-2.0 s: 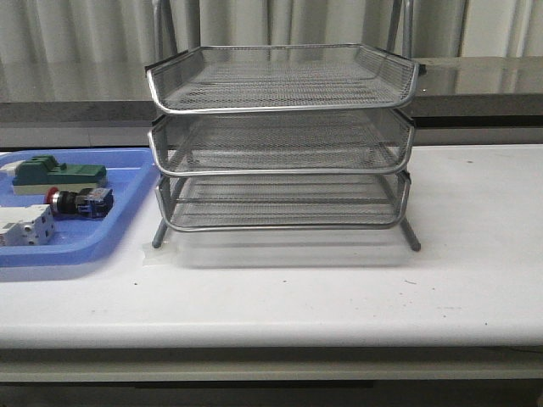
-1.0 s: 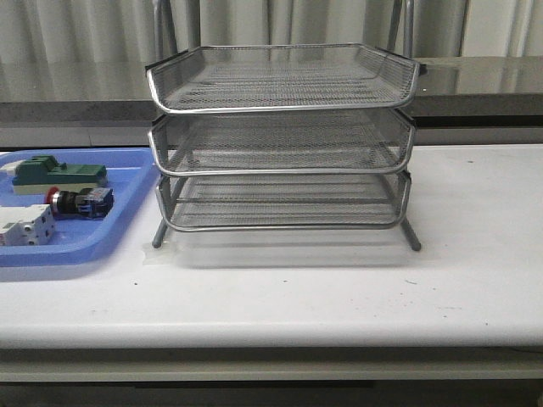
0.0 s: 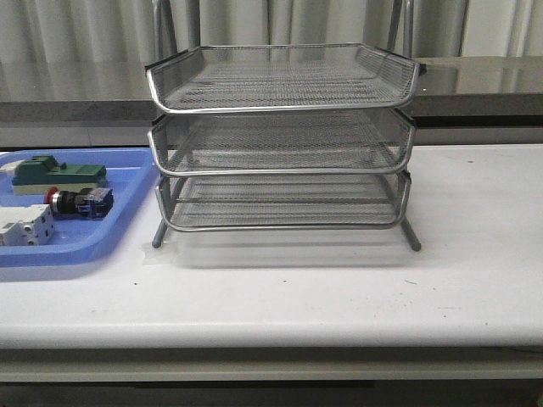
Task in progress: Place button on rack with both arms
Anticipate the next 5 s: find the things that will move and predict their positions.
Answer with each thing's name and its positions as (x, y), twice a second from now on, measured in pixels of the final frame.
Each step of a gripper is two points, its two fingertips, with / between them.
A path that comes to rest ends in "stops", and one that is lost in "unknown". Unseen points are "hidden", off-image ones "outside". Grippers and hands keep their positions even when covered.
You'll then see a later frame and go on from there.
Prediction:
silver wire mesh tray: (282, 142) (282, 142) (282, 142) (282, 142) (282, 148) (282, 156) (282, 164) (283, 179) (283, 187) stops
robot's right gripper: outside outside (477, 37)/(512, 78) (415, 138)/(441, 171) (367, 154)/(391, 182) (368, 167)/(379, 179) (380, 198)/(389, 211) (421, 237)/(433, 253) (416, 241)/(454, 281) (460, 203)/(505, 238) outside

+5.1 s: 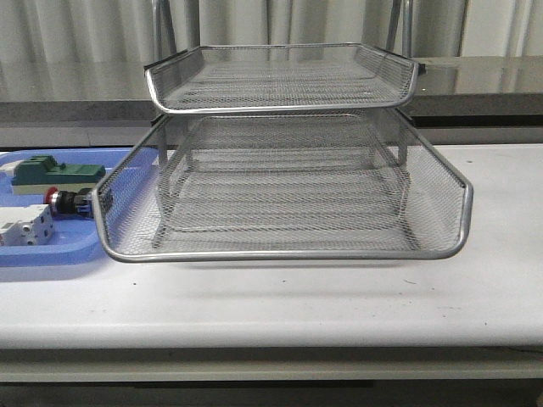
robot's left gripper: outside outside outside outside outside outside outside outside outside outside outside/(7, 100)

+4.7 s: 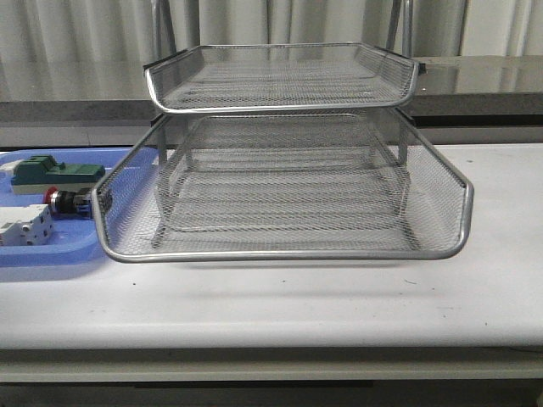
red push button switch: (79, 202) (79, 202) (79, 202) (79, 202) (79, 202) (80, 192) (79, 128) (67, 27) (143, 49) (254, 125) (272, 159)
robot's left gripper: outside (25, 98)/(49, 117) (85, 157)/(94, 179) (92, 181)/(101, 205) (81, 206)/(90, 229) (86, 208)/(90, 219) (86, 141)/(95, 149) (66, 21)/(78, 29) (154, 41)/(164, 49) (280, 141)/(290, 155) (291, 157)/(304, 175)

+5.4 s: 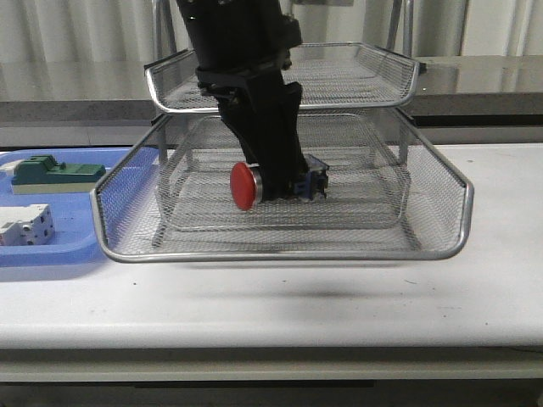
robot's left gripper: (290, 156)/(305, 176) (253, 82)/(273, 94) outside outside outside outside outside outside stops
robot's right gripper: outside outside outside outside outside outside outside outside outside (417, 146)/(417, 146) (335, 275)/(335, 275)

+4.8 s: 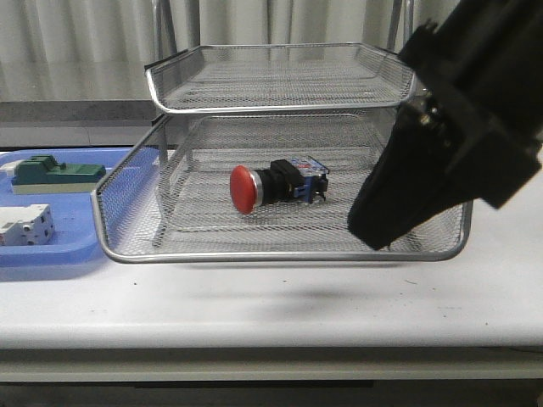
red push button switch: (279, 183) (279, 183) (278, 164) (283, 146) stops
silver wire mesh tray: (283, 187) (283, 187) (282, 170) (282, 151) stops
robot's right gripper: (359, 234)/(360, 234) (321, 299)/(321, 299) (302, 265)/(302, 265) (319, 221)/(319, 221) (332, 175)/(332, 175) (465, 13)/(465, 13) outside outside outside outside outside

